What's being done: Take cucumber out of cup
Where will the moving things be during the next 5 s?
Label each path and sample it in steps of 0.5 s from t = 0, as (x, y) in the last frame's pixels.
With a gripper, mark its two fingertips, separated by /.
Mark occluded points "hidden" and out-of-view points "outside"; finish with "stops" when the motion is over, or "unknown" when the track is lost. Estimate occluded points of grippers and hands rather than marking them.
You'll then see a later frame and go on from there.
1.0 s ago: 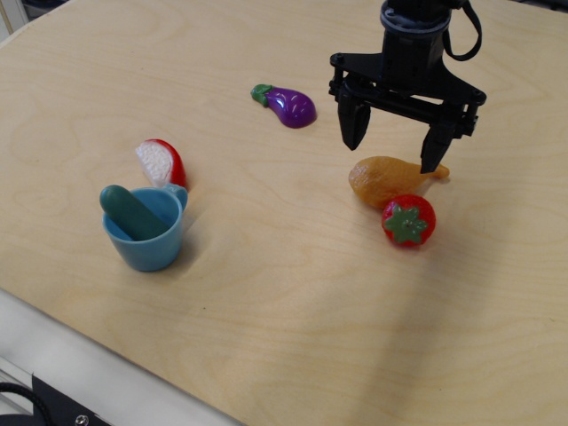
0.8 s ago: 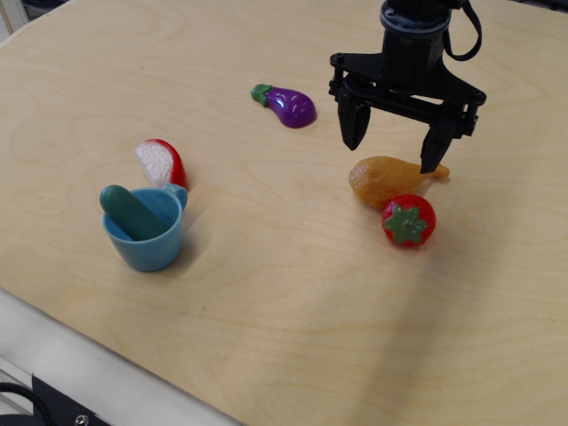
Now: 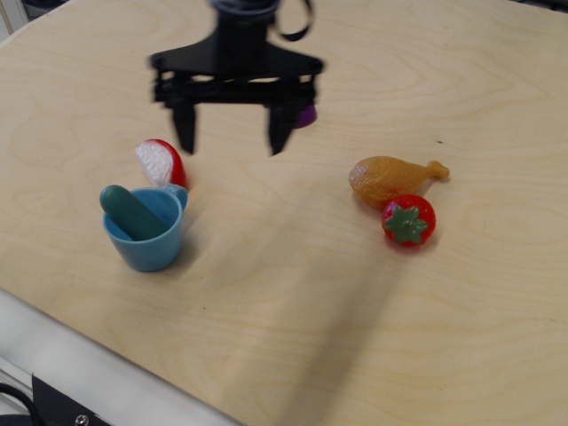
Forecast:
green cucumber: (138, 217) (138, 217) (138, 217) (139, 217) (145, 214) (154, 205) (174, 146) (227, 94) (316, 96) (372, 117) (423, 144)
blue cup: (146, 228) (146, 228) (146, 228) (146, 228) (146, 228) (154, 232) stops
black robot gripper: (189, 154)/(274, 154) (109, 204)/(184, 174) (98, 224)/(160, 181) (116, 227)/(167, 189) (126, 222)/(157, 200) (134, 212)/(166, 191) (154, 146)/(189, 128) (209, 94)/(241, 78) (301, 91)/(328, 80) (356, 113)/(380, 102) (404, 142)/(427, 131)

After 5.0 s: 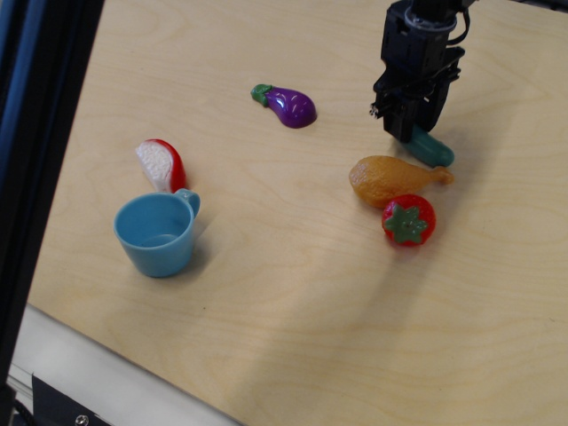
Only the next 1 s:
black robot gripper: (404, 142)/(427, 131) (382, 144)/(412, 129) (365, 122)/(411, 101)

